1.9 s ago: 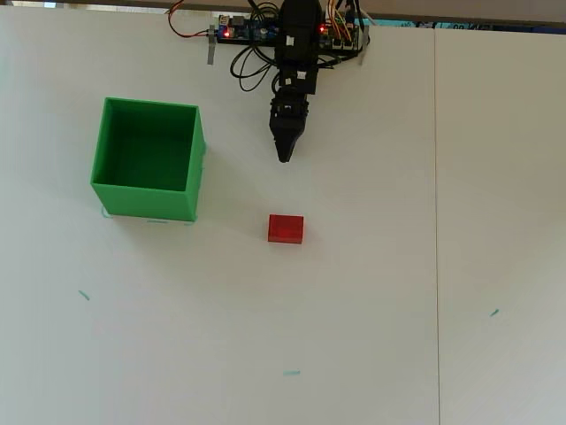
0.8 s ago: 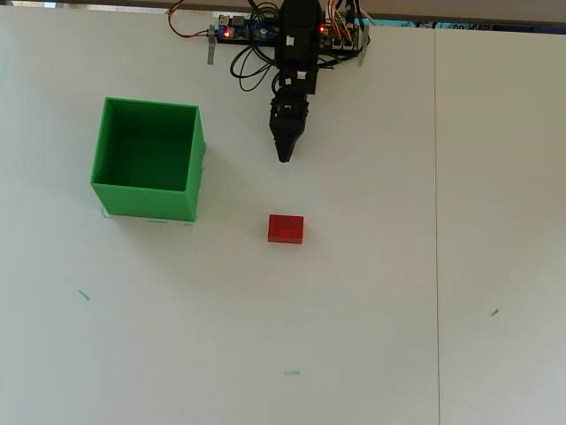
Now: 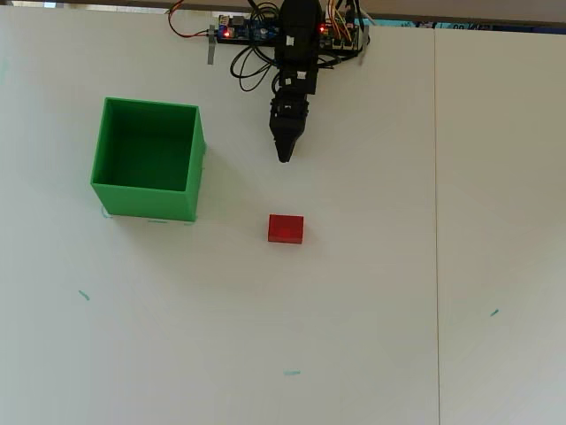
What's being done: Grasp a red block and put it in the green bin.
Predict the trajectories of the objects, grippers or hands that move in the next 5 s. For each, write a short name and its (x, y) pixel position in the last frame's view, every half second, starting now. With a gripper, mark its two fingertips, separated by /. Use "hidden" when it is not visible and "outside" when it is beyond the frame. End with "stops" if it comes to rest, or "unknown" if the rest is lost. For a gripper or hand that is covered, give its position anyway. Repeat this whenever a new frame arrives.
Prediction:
red block: (286, 228) (286, 228) (286, 228) (286, 228) (286, 228) (286, 228) (286, 228) (286, 228) (286, 228) (282, 202) (275, 159)
black robot gripper: (284, 161)/(284, 158) (284, 161)/(284, 158) (293, 170)/(293, 167) (318, 189)/(317, 186) (334, 215)/(324, 202) (322, 225)/(314, 209) (303, 230)/(301, 213) (291, 237)/(292, 217) (290, 247)/(290, 222) (285, 223)/(285, 198) (277, 177)/(278, 154)

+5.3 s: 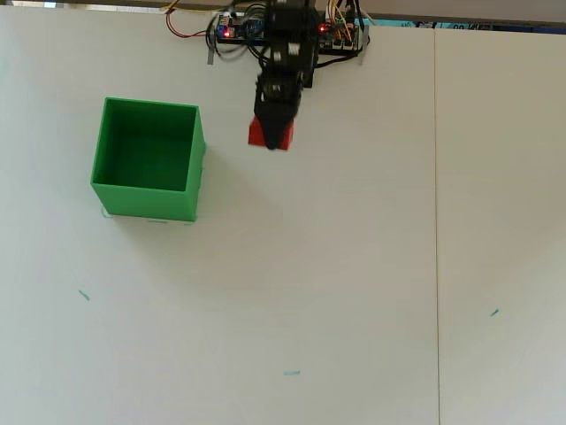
red block: (271, 133) (229, 101) (170, 152) (120, 120) (114, 115) (138, 140) (175, 172) stops
black robot gripper: (272, 149)/(273, 128) (228, 118)/(234, 100) (165, 167)/(176, 148) (112, 133)/(129, 118) (103, 125)/(124, 111) (99, 125)/(124, 111) (141, 139)/(160, 129) (243, 166)/(244, 162) (288, 153)/(288, 151) (297, 159)/(296, 156) (301, 162)/(300, 159)

